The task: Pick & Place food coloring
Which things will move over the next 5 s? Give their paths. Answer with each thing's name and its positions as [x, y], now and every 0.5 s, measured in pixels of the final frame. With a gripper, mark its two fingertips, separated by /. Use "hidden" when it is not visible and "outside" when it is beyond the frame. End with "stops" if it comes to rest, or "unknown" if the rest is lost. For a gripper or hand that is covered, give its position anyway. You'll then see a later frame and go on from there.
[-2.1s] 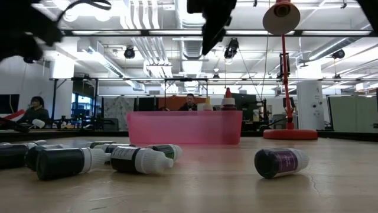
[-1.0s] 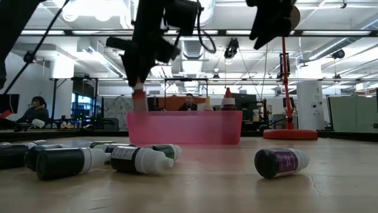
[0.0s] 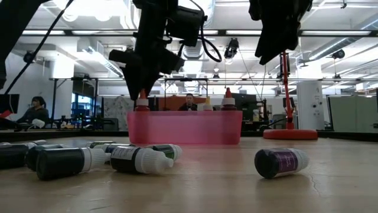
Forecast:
purple-label dropper bottle: [281, 163] [281, 163] [281, 163] [276, 160] [249, 149] [221, 143] [190, 140] [178, 138] stops
dark dropper bottle with white cap: [30, 146] [30, 146] [30, 146] [30, 146] [30, 146] [30, 146] [30, 146] [30, 146] hidden [123, 53] hidden
robot's left gripper: [141, 98]/[134, 99] [139, 60]/[133, 60] [78, 51]/[59, 45] outside outside outside outside outside outside [125, 55]/[124, 55] [151, 23]/[153, 21]
robot's right gripper: [257, 58]/[261, 65] [254, 56]/[257, 64] [287, 77]/[267, 90] [318, 159]/[277, 157] [272, 174]/[260, 169] [200, 67]/[201, 68] [199, 56]/[206, 68] [205, 60]/[211, 70] [207, 61]/[213, 70] [209, 53]/[216, 64] [211, 44]/[218, 57]

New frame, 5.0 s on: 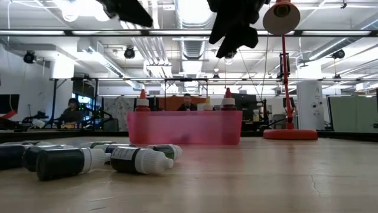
green-label dropper bottle: [162, 153] [162, 153] [162, 153] [162, 153] [161, 93] [177, 71] hidden hidden hidden hidden hidden
pink-label dropper bottle: hidden hidden hidden hidden hidden hidden hidden hidden [39, 111] [73, 123] [107, 135]
blue-label dropper bottle: [28, 149] [28, 149] [28, 149] [28, 149] [28, 149] [28, 149] [34, 148] [50, 148] [62, 148] stops
robot's left gripper: [151, 23]/[153, 21] [121, 1]/outside [77, 45]/[70, 36] [36, 84]/[24, 75] [22, 103]/[4, 86] [25, 95]/[2, 76] [5, 141]/outside [15, 157]/outside [63, 74]/[59, 74] [153, 50]/[155, 47] [121, 77]/[121, 74]
robot's right gripper: [211, 44]/[218, 57] [202, 56]/[192, 73] [190, 134]/[166, 136] [174, 165]/[156, 160] [161, 96]/[160, 97] [175, 71]/[180, 75] [177, 66]/[180, 71] [176, 66]/[181, 72] [201, 76]/[203, 80] [216, 59]/[208, 73] [252, 95]/[239, 104]

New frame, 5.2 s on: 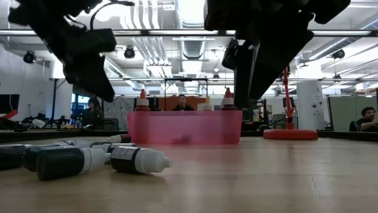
black dropper bottle with white label: [140, 160] [140, 160] [140, 160] [140, 160] [140, 160] [140, 160] [140, 160] [128, 158] [122, 157] [145, 149] [181, 132]
robot's left gripper: [112, 97]/[114, 94] [119, 128]/[121, 131] [128, 140]/[129, 142] [162, 60]/[162, 59] [170, 65]/[173, 60] [100, 63]/[86, 53] [67, 109]/[52, 106] [63, 118]/[49, 116] [65, 117]/[52, 115] [69, 116]/[59, 114] [71, 115]/[68, 110]
robot's right gripper: [254, 98]/[240, 106] [253, 97]/[239, 106] [252, 97]/[239, 106] [249, 101]/[238, 107] [237, 95]/[225, 102] [216, 96]/[193, 113] [180, 127]/[187, 140] [122, 165]/[150, 162] [128, 171]/[150, 161] [152, 167]/[154, 165] [191, 97]/[191, 98]

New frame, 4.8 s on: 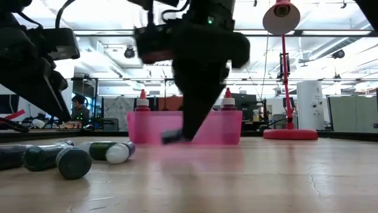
black dropper bottle with white label: [179, 136] [184, 125] [189, 113] [190, 117] [190, 118] hidden hidden hidden hidden hidden hidden
blue-label dropper bottle: [59, 148] [59, 148] [59, 148] [59, 148] [57, 148] [85, 123] [136, 82] hidden hidden hidden hidden
robot's left gripper: [67, 117]/[60, 113] [80, 110]/[82, 104] [86, 117]/[81, 116] [74, 136]/[39, 144] [73, 151]/[39, 158] [90, 138]/[87, 139] [142, 67]/[143, 67] [160, 85]/[162, 84] [139, 64]/[143, 58] [106, 67]/[105, 55] [49, 90]/[54, 75]
robot's right gripper: [188, 138]/[187, 137] [190, 97]/[192, 98] [187, 111]/[190, 113] [195, 101]/[192, 103] [191, 100]/[189, 102] [190, 73]/[188, 78] [188, 44]/[191, 46] [191, 60]/[192, 63] [191, 73]/[175, 74] [150, 63]/[135, 67] [195, 88]/[200, 104]

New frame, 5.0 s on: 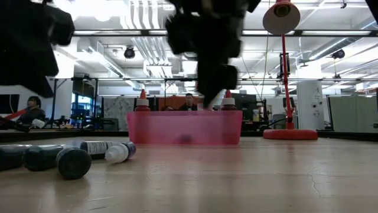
dark green dropper bottle: [74, 163] [74, 163] [74, 163] [74, 163] [74, 163] [74, 163] [74, 163] [74, 163] [74, 163] [74, 163] [63, 163]
teal dropper bottle: [49, 157] [49, 157] [49, 157] [49, 157] [49, 157] [49, 157] [49, 157] [49, 157] [49, 157] [49, 157] [57, 155]
robot's left gripper: [49, 90]/[54, 75] [20, 132]/[45, 120] outside/[34, 147] outside/[17, 143] [17, 100]/[0, 89] [29, 132]/outside [40, 140]/outside [40, 150]/outside [34, 158]/outside [19, 163]/outside [3, 163]/outside
robot's right gripper: [195, 88]/[200, 104] [272, 133]/[267, 132] [286, 155]/[278, 149] [285, 155]/[276, 149] [274, 154]/[260, 147] [267, 153]/[257, 147] [264, 153]/[257, 147] [264, 153]/[256, 146] [263, 153]/[256, 146] [261, 153]/[254, 146] [260, 153]/[253, 146]

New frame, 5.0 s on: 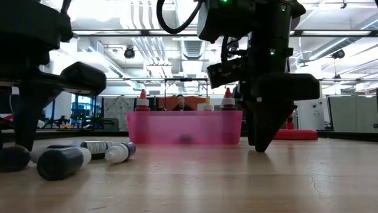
dark green dropper bottle: [63, 163] [65, 163] [66, 163] [67, 163] [66, 163] [67, 163] [69, 163] [70, 163] stops
teal dropper bottle: [57, 155] [64, 154] [58, 156] [58, 156] [58, 156] [58, 155] [59, 155] [60, 155] [63, 155] stops
dark red dropper bottle: [9, 158] [27, 155] [24, 156] [25, 156] [26, 155] [31, 155] [38, 155] [46, 155] [45, 156] [35, 157] [41, 157]
robot's left gripper: [3, 163]/outside outside [47, 105]/[46, 105] [35, 107]/outside [39, 141]/[9, 141] [29, 147]/outside [41, 149]/[10, 150] [45, 154]/[21, 158] [43, 149]/[28, 151] [37, 145]/[19, 147] [37, 154]/[20, 156]
robot's right gripper: [260, 153]/[253, 146] [264, 147]/[258, 141] [270, 98]/[270, 97] [282, 116]/[280, 118] [279, 114]/[279, 117] [280, 115]/[279, 117] [278, 115]/[277, 117] stops

